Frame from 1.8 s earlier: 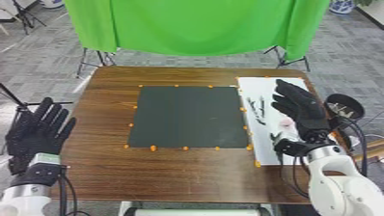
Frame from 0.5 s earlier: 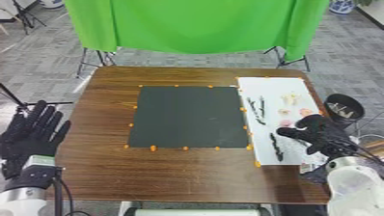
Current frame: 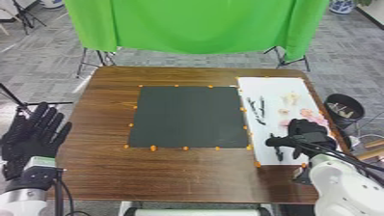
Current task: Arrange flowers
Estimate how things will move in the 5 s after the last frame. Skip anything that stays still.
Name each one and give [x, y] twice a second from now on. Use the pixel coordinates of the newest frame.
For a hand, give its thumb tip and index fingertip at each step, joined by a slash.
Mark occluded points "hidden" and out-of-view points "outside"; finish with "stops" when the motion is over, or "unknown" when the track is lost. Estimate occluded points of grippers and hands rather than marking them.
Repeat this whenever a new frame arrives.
leafy green sprig: [276, 147] [276, 147] [276, 147] [275, 146] [259, 141] [220, 132] [181, 124] [164, 123] [161, 127] [159, 131] [157, 131]
left robot hand: [19, 116]/[44, 103] [21, 117]/[46, 104] [24, 118]/[49, 105] [27, 118]/[52, 105] [29, 119]/[54, 107] [32, 124]/[56, 113] [36, 128]/[59, 119] [41, 129]/[63, 121] [47, 126]/[69, 119] [51, 125]/[72, 119] [45, 130]/[67, 122]
right robot hand: [266, 142]/[289, 129] [267, 152]/[285, 137] [269, 158]/[281, 144] [272, 156]/[278, 147] [256, 149]/[262, 143] [220, 139]/[224, 132] [183, 130]/[185, 121] [165, 129]/[167, 120] [160, 133]/[163, 124] [153, 136]/[159, 127] [160, 122]/[173, 110]

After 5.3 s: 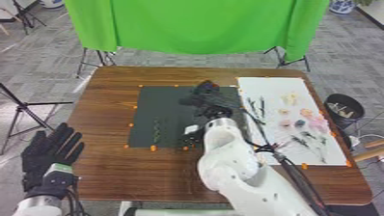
branched stem with buds: [312, 144] hidden [312, 144] [312, 144] [312, 143] [310, 121] [244, 121] [189, 124] [185, 131] stops
left robot hand: [41, 131]/[64, 124] [41, 130]/[62, 120] [44, 127]/[65, 118] [47, 122]/[67, 113] [47, 121]/[68, 112] [43, 123]/[65, 113] [51, 123]/[72, 114] [58, 122]/[78, 115] [58, 120]/[79, 113] [54, 121]/[75, 114] [53, 121]/[74, 114]
right robot hand: [179, 101]/[195, 90] [291, 100]/[312, 93] [307, 133]/[327, 124] [310, 145]/[326, 135] [317, 149]/[322, 145] [311, 123]/[318, 120] [245, 124]/[251, 120] [192, 124]/[197, 119] [187, 124]/[196, 116] [187, 134]/[196, 124] [187, 139]/[194, 127]

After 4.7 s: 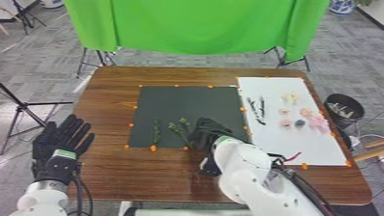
dark forked sprig: [257, 110] [257, 110] hidden hidden [257, 110] [257, 110] [258, 111] [253, 105] [235, 110] [221, 125] [222, 127]
left robot hand: [52, 122]/[73, 115] [53, 121]/[75, 113] [55, 119]/[76, 112] [56, 118]/[77, 111] [55, 122]/[76, 115] [61, 121]/[80, 114] [67, 118]/[87, 111] [65, 119]/[84, 113] [61, 125]/[80, 118] [57, 120]/[76, 114] [55, 118]/[74, 112]
right robot hand: [188, 142]/[195, 130] [187, 137]/[194, 126] [202, 121]/[211, 111] [217, 105]/[227, 96] [241, 105]/[253, 97] [253, 112]/[262, 103] [254, 114]/[258, 106] [251, 110]/[254, 104] [232, 115]/[237, 110] [218, 131]/[222, 124] [220, 135]/[224, 127]

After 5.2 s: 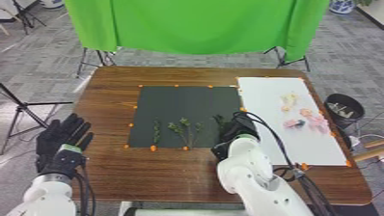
small pink flower: [291, 124] [291, 124] [291, 124] [291, 124] hidden hidden hidden hidden hidden hidden [196, 107]
right robot hand: [221, 134]/[225, 127] [215, 133]/[221, 125] [218, 123]/[230, 116] [203, 134]/[215, 120] [213, 122]/[224, 108] [229, 105]/[240, 92] [250, 108]/[257, 96] [274, 124]/[276, 113] [284, 129]/[284, 120] [273, 117]/[271, 111] [213, 110]/[209, 105]

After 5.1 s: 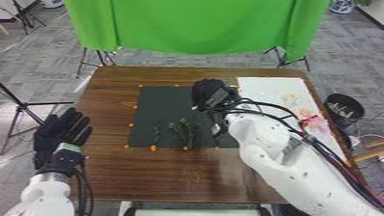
small pink flower: [196, 107] [162, 115] hidden hidden hidden hidden [151, 129] stops
left robot hand: [53, 116]/[73, 108] [61, 116]/[80, 109] [67, 111]/[86, 104] [64, 105]/[83, 98] [64, 105]/[83, 98] [64, 104]/[83, 97] [63, 103]/[82, 96] [50, 107]/[71, 100] [48, 113]/[69, 105] [54, 116]/[74, 108] [58, 118]/[78, 111]
right robot hand: [199, 109]/[194, 104] [153, 118]/[147, 111] [143, 124]/[135, 116] [146, 123]/[140, 114] [147, 125]/[140, 117] [143, 125]/[137, 117] [151, 116]/[150, 102] [220, 93]/[231, 70] [294, 119]/[300, 100] [298, 128]/[299, 115] [297, 133]/[295, 122]

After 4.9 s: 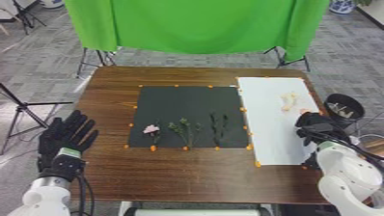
left robot hand: [58, 118]/[77, 110] [59, 119]/[79, 112] [58, 120]/[78, 113] [58, 123]/[78, 116] [51, 120]/[71, 112] [61, 118]/[81, 111] [64, 115]/[84, 109] [67, 112]/[86, 107] [70, 110]/[89, 105] [75, 107]/[92, 103] [72, 107]/[89, 102]
right robot hand: [299, 133]/[296, 124] [289, 134]/[287, 114] [300, 133]/[301, 119] [302, 135]/[302, 127] [269, 123]/[268, 116] [195, 85]/[192, 76] [182, 94]/[178, 85] [169, 104]/[165, 95] [158, 111]/[153, 102] stops

